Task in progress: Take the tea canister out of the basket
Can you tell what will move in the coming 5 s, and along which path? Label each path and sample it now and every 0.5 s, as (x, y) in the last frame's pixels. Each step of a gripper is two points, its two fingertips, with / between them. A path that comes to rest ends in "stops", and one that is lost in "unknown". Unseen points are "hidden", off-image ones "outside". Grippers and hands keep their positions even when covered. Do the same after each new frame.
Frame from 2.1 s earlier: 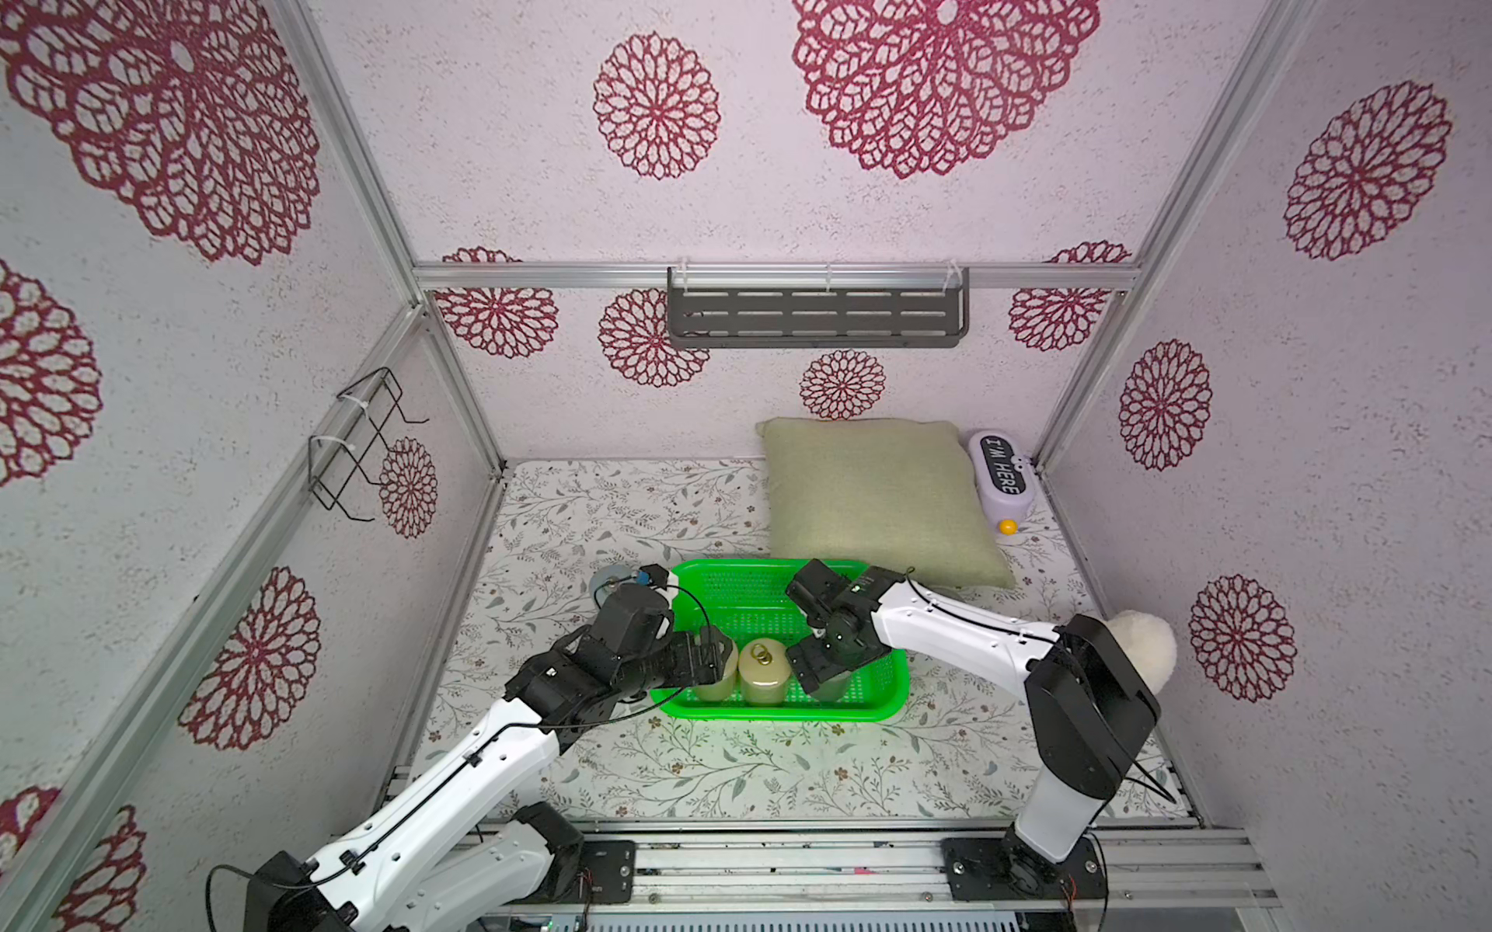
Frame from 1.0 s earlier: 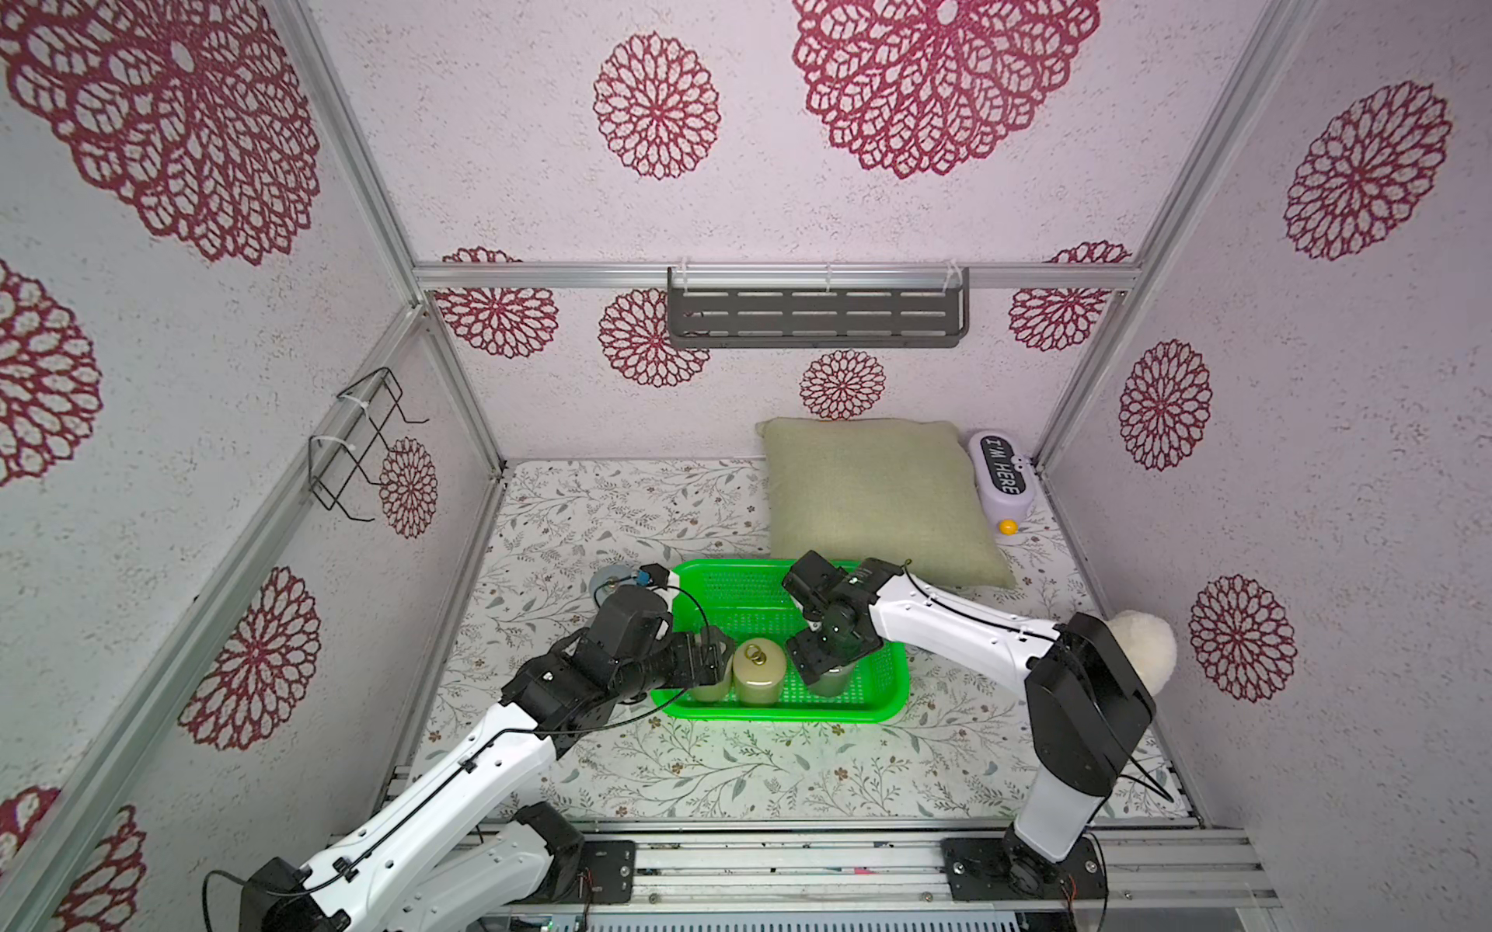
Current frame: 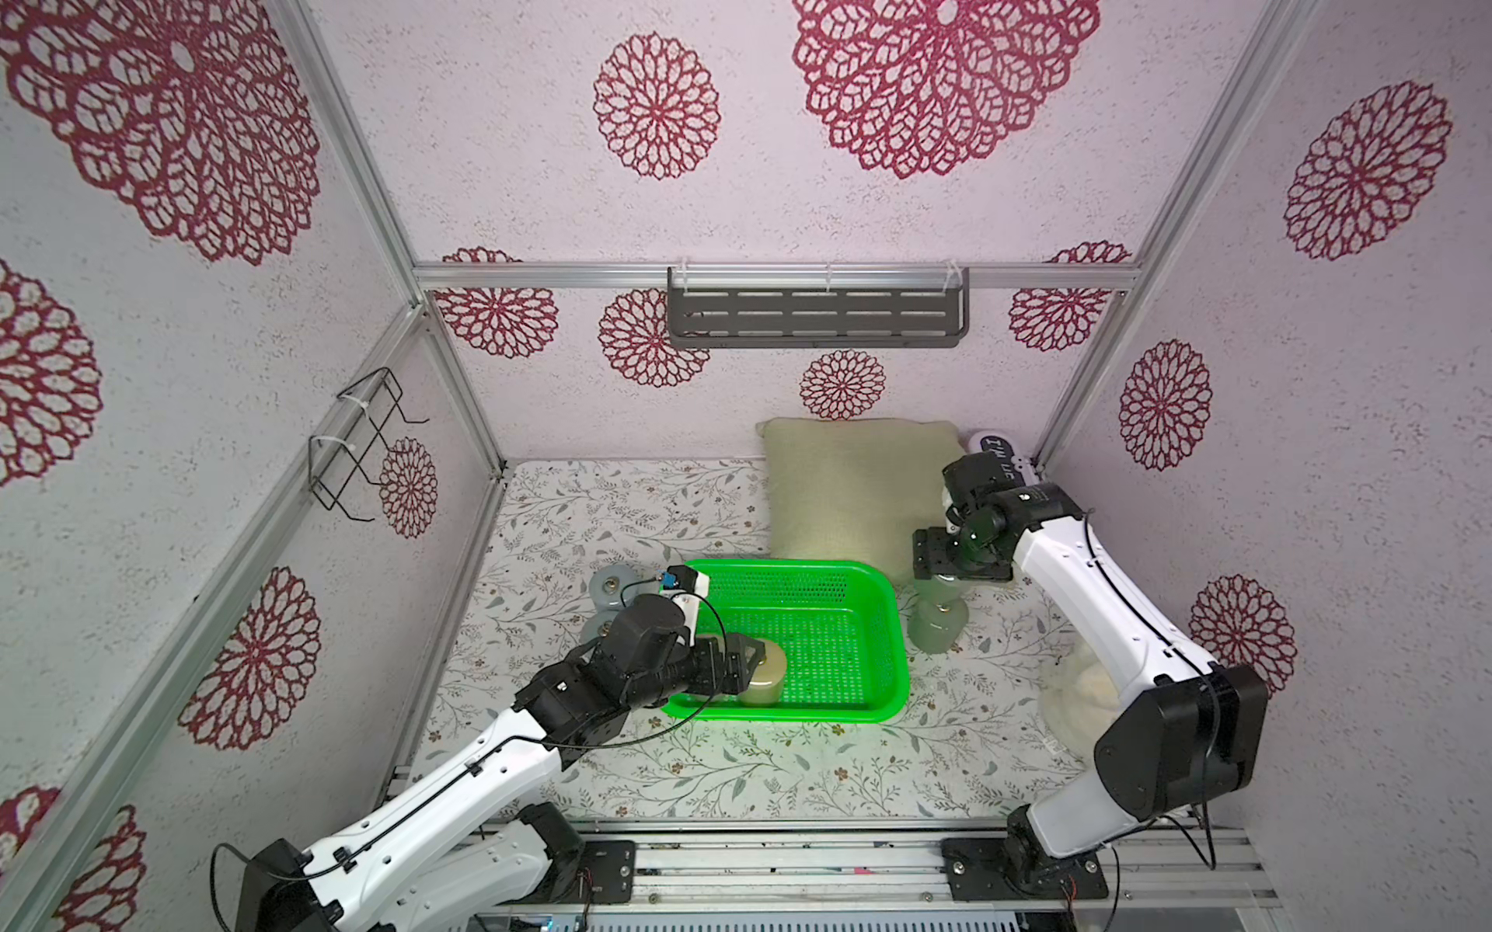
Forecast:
green tea canister: (949, 562) (1005, 578) (1005, 608) (998, 620) (995, 624) (995, 624) (999, 623) (1000, 622) (1000, 622) hidden hidden
robot's left gripper: (710, 646)/(764, 650) (712, 647)/(766, 654) (711, 647)/(764, 654) (711, 646)/(764, 654) (710, 646)/(764, 653) (708, 644)/(762, 651) (702, 643)/(758, 649) (688, 632)/(749, 632) (664, 643)/(730, 646) (648, 664)/(714, 670) (660, 669)/(720, 676)
robot's right gripper: (919, 566)/(974, 569) (983, 564)/(1039, 578) (985, 594)/(1039, 610) (980, 606)/(1031, 624) (977, 612)/(1026, 630) (975, 608)/(1032, 630) (987, 569)/(1047, 595) (911, 557)/(967, 570) (857, 594)/(905, 593) (837, 617)/(880, 610) (835, 618)/(876, 609)

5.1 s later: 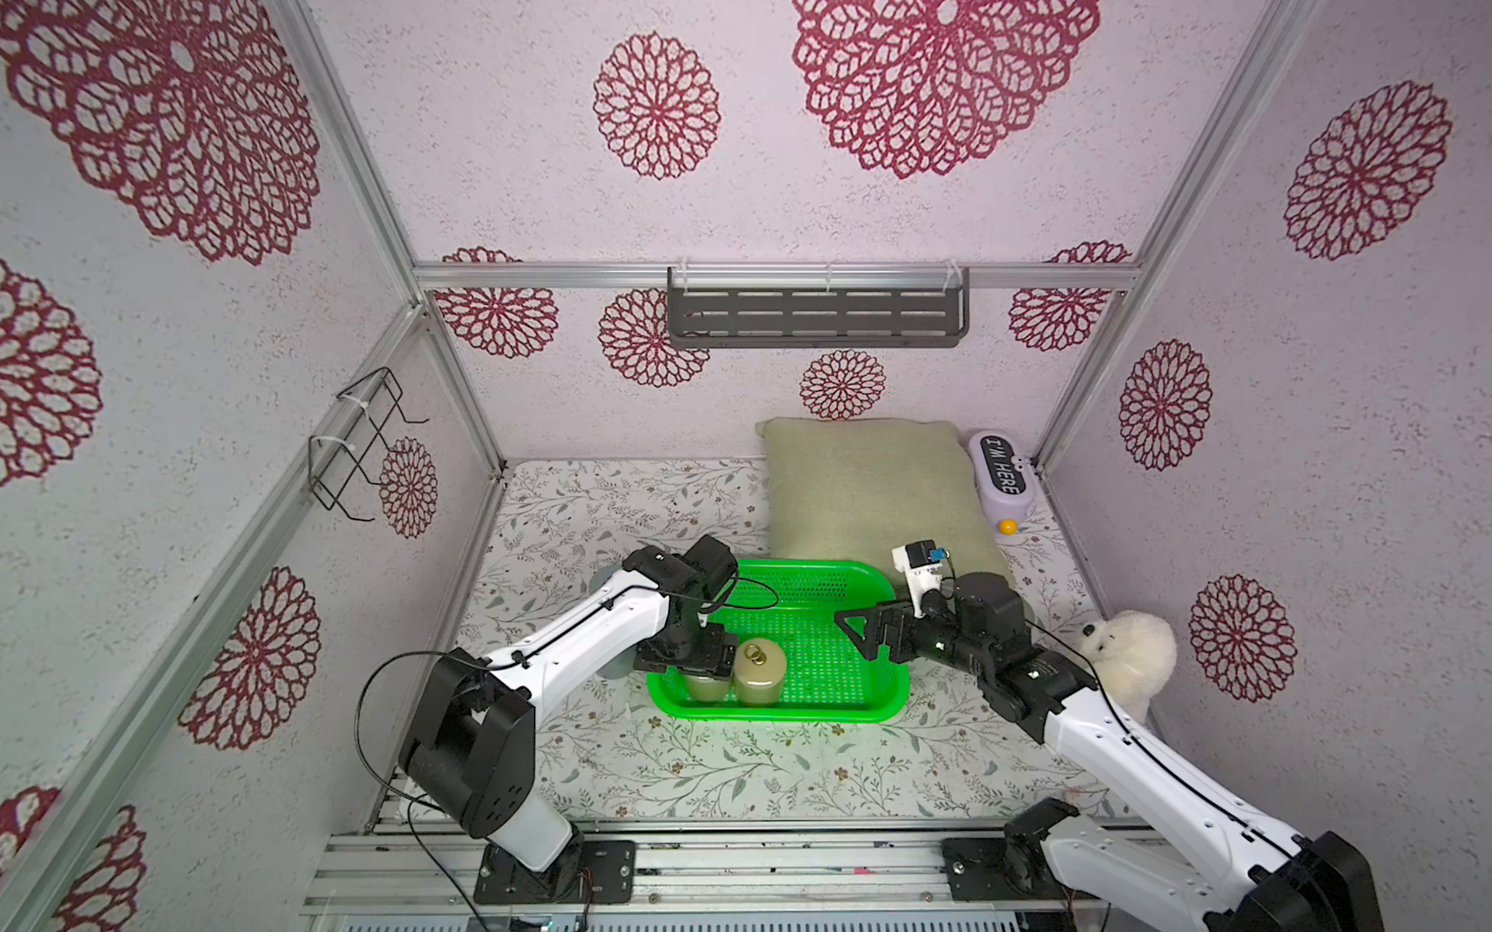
beige tea canister: (709, 671) (706, 671) (706, 669) (700, 666) (672, 633) (608, 662) (606, 686) (613, 689) stops
robot's left gripper: (664, 669)/(723, 676) (675, 670)/(731, 677) (678, 669)/(731, 676) (674, 667)/(727, 675) (636, 634)/(696, 636) (565, 681)/(627, 666) (577, 704)/(635, 685) (584, 702)/(640, 683) stops
robot's right gripper: (835, 617)/(876, 608) (835, 619)/(876, 610) (836, 620)/(876, 611) (836, 619)/(877, 609) (833, 624)/(872, 613) (826, 627)/(863, 614) (813, 641)/(848, 625) (786, 663)/(820, 641) stops

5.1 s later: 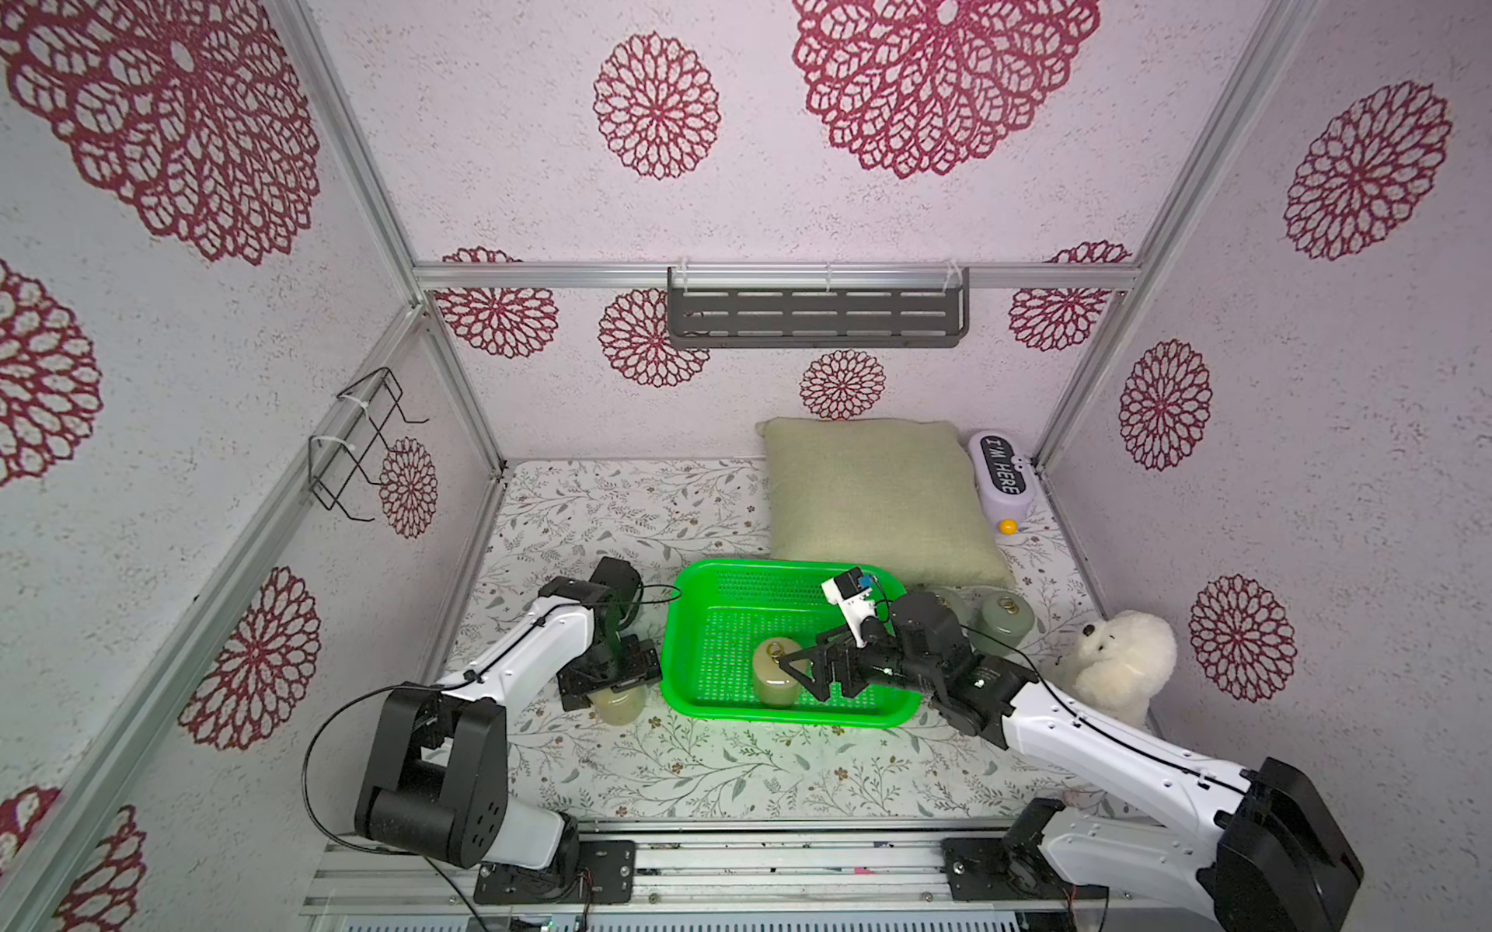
beige tea canister: (779, 671) (779, 671) (779, 671) (779, 671) (779, 672) (779, 673) (780, 673) (781, 670) (812, 636) (884, 615) (948, 643)
robot's left gripper: (590, 706)/(651, 685) (585, 696)/(646, 673) (586, 653)/(647, 626) (638, 642)/(697, 627) (642, 642)/(700, 630) (642, 641)/(699, 630) (642, 641)/(699, 630) (643, 641)/(699, 630) (646, 642)/(702, 632) (653, 641)/(709, 634) (662, 645)/(716, 640)
robot's right gripper: (780, 663)/(816, 641) (779, 655)/(816, 633) (777, 630)/(819, 612) (770, 615)/(822, 599) (749, 657)/(802, 632) (758, 683)/(809, 655) (758, 688)/(805, 662) (760, 683)/(804, 658) (768, 657)/(815, 633) (865, 593)/(920, 586) (932, 636)/(990, 639)

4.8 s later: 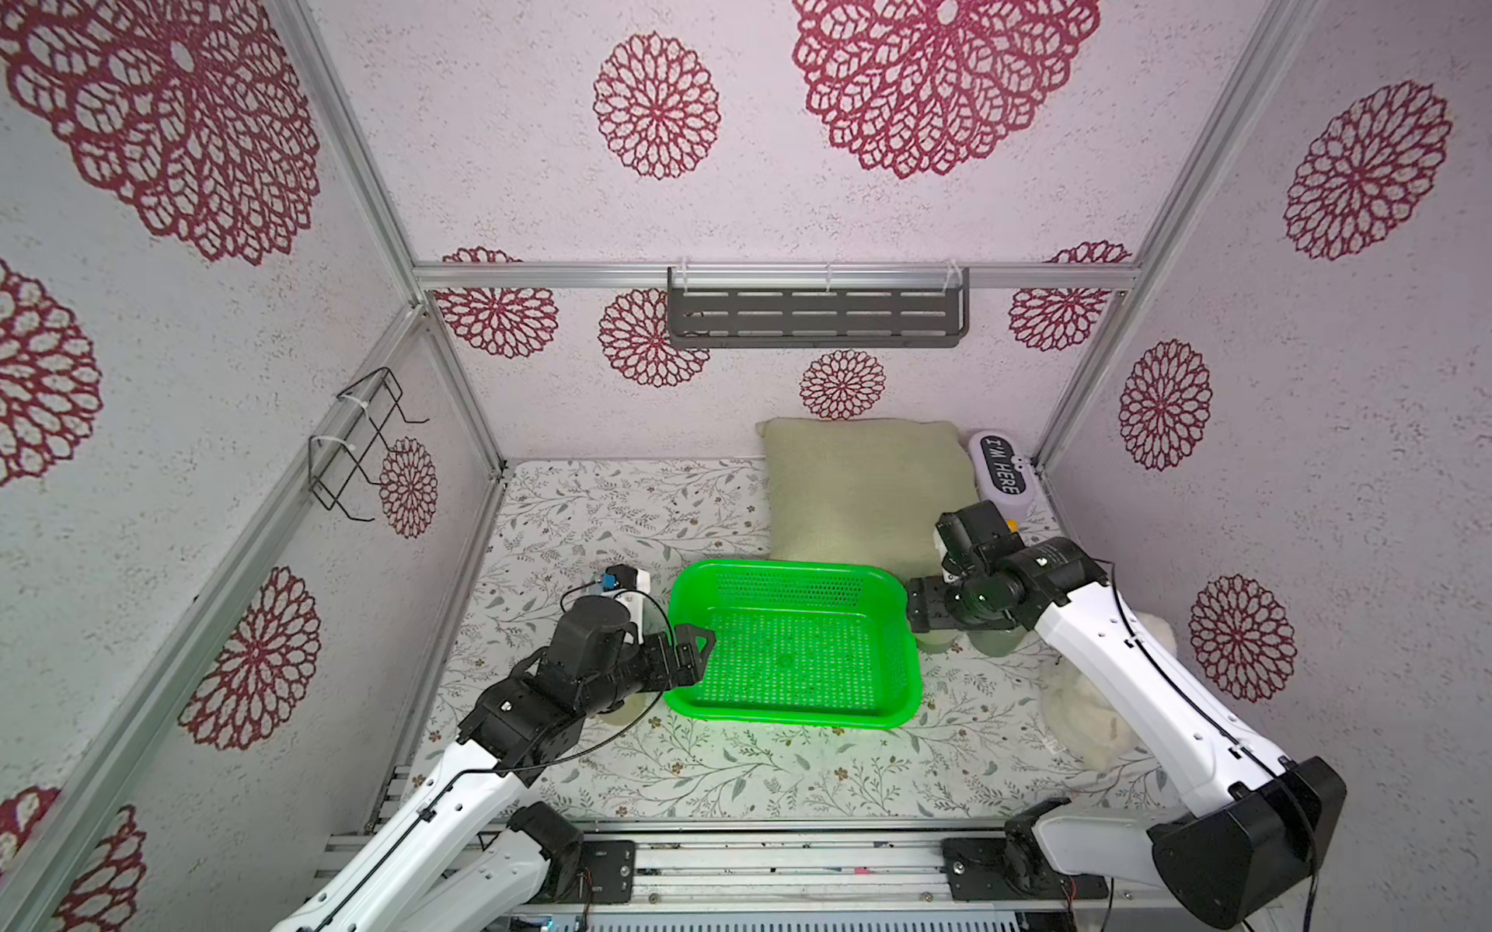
beige tea canister: (937, 620) (961, 669) (949, 678) stops
robot's left gripper: (660, 645)/(715, 638) (662, 644)/(716, 639) (654, 642)/(709, 635) (652, 643)/(707, 636) (651, 642)/(707, 635) (637, 637)/(697, 626) (589, 587)/(652, 569) (482, 589)/(541, 562) (497, 589)/(553, 568) (516, 590)/(573, 575) (511, 585)/(569, 569)
robot's right gripper: (910, 612)/(968, 611) (938, 665)/(994, 672) (925, 677)/(978, 685) (918, 682)/(971, 691) (914, 675)/(975, 687) (933, 617)/(996, 630) (920, 567)/(978, 577) (969, 574)/(1032, 587) (967, 583)/(1029, 595) stops

